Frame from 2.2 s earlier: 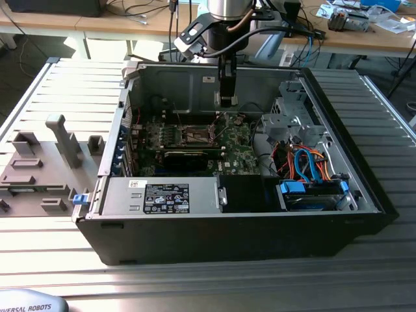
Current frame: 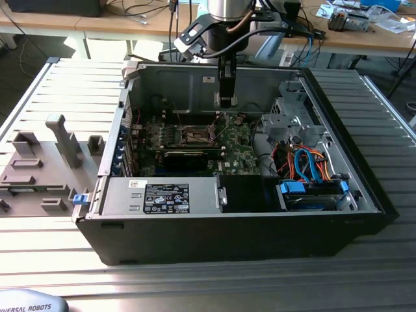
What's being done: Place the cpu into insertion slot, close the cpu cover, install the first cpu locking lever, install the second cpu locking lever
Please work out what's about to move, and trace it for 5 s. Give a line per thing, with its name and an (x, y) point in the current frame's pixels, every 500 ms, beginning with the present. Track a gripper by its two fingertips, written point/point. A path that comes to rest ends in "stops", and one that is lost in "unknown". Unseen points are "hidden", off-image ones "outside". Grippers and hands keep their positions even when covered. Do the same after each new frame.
gripper: (225, 107)/(225, 95) (225, 107)/(225, 95) (225, 107)/(225, 95) (225, 107)/(225, 95) (226, 107)/(224, 95) (226, 107)/(224, 95) (221, 107)/(219, 95) (220, 107)/(218, 95) (221, 107)/(218, 95) (220, 110)/(217, 98) (220, 111)/(217, 98)

